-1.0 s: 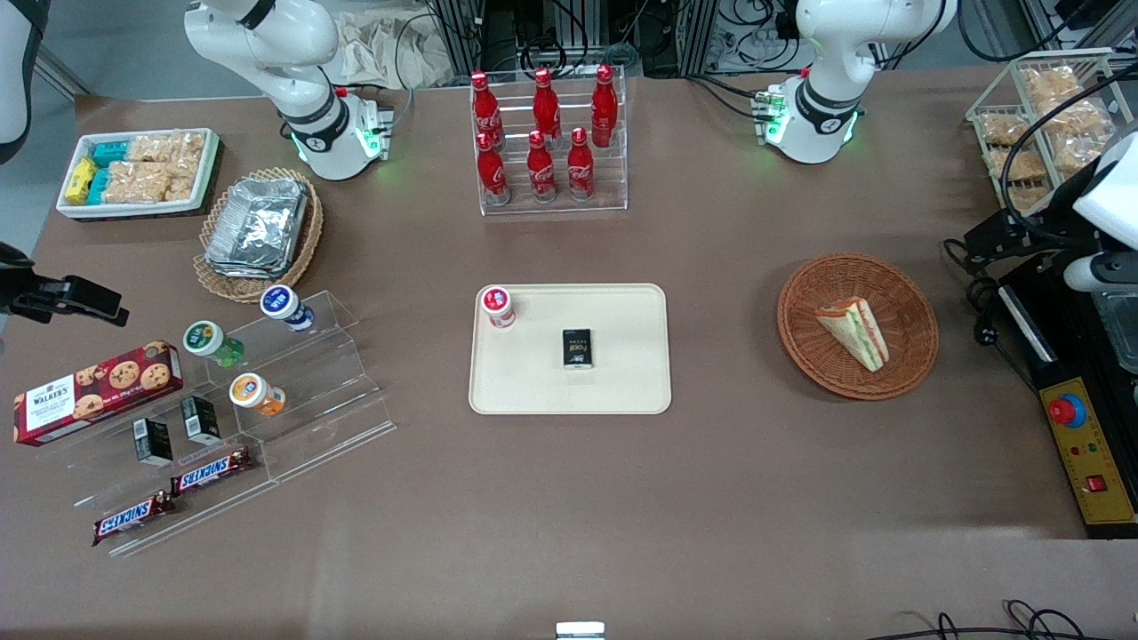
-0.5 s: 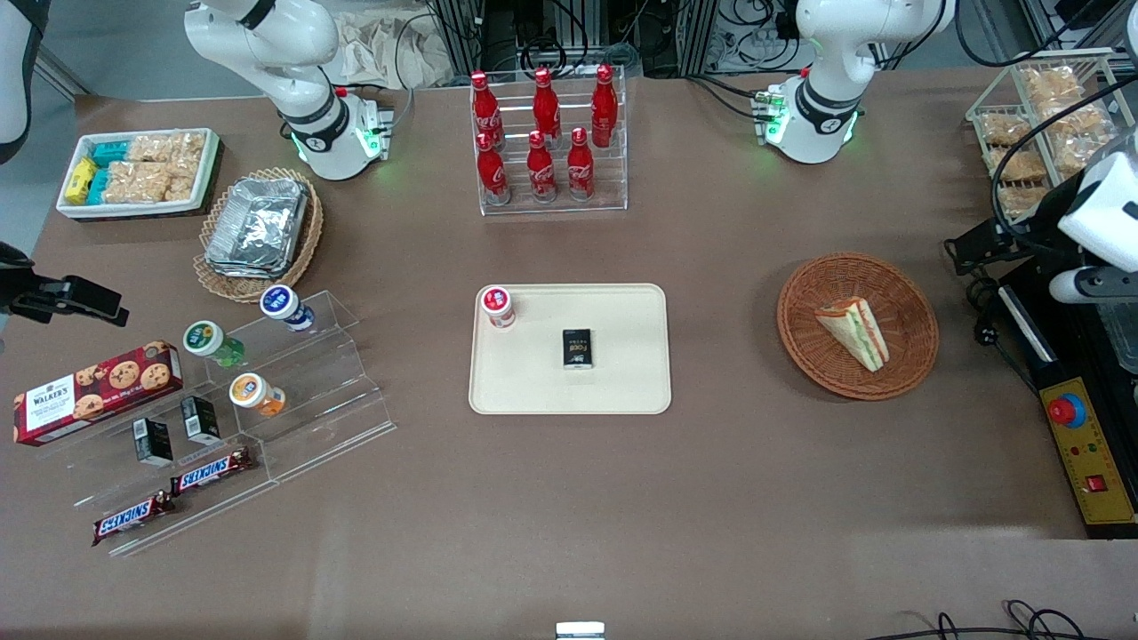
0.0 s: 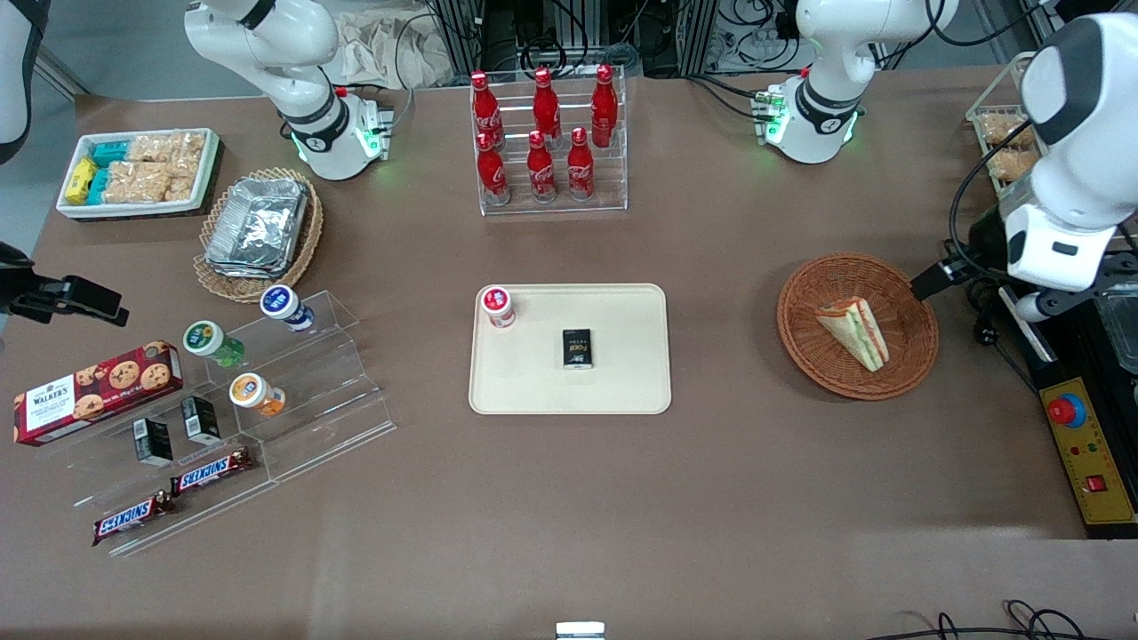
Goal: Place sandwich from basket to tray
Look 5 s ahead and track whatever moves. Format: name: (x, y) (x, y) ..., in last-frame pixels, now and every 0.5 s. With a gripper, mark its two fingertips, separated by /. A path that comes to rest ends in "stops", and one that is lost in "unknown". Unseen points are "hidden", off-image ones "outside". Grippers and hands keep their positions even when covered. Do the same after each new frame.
triangular sandwich: (855, 331) (855, 331) (855, 331) (855, 331) (855, 331) (896, 311) (937, 290) (814, 286) (683, 324) (649, 345) (640, 356)
gripper: (920, 296)/(973, 269) (881, 318)/(914, 282) (858, 338)/(884, 302) (844, 342)/(869, 308) (843, 335)/(853, 321) (874, 317)/(881, 310) (926, 276)/(938, 270) (802, 257)/(816, 254) (665, 296)/(678, 294) (636, 332)/(646, 330) (633, 341)/(643, 340)

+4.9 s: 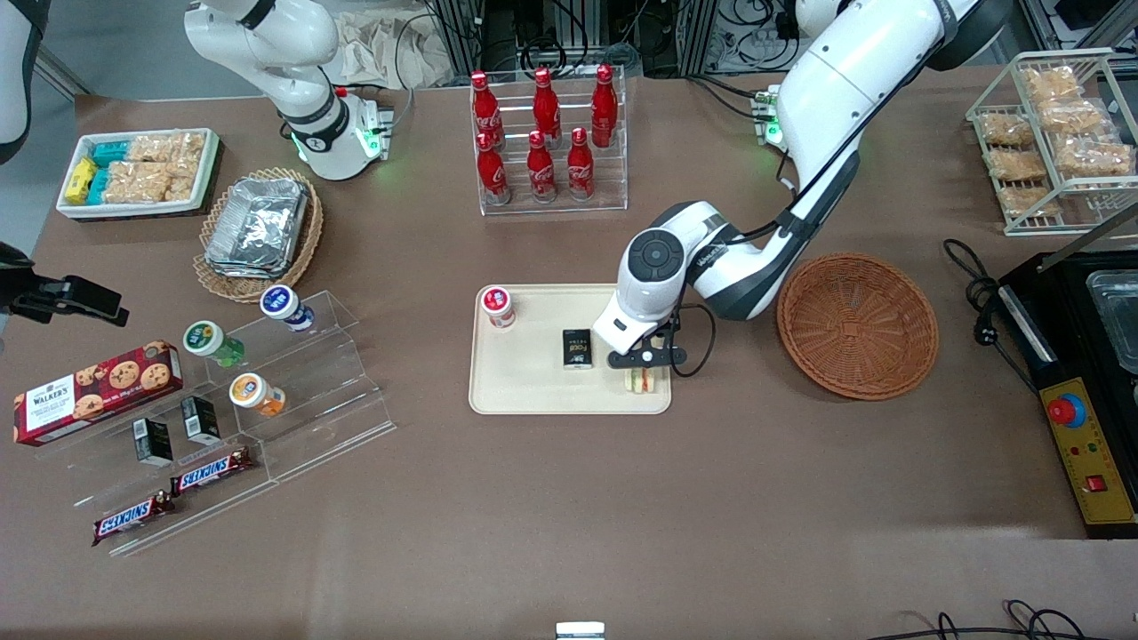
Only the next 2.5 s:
gripper: (633, 340)/(643, 340) (623, 343)/(653, 340) (619, 365)/(668, 349) (720, 354)/(775, 324) (894, 286)/(966, 273) (947, 288)/(1022, 288)

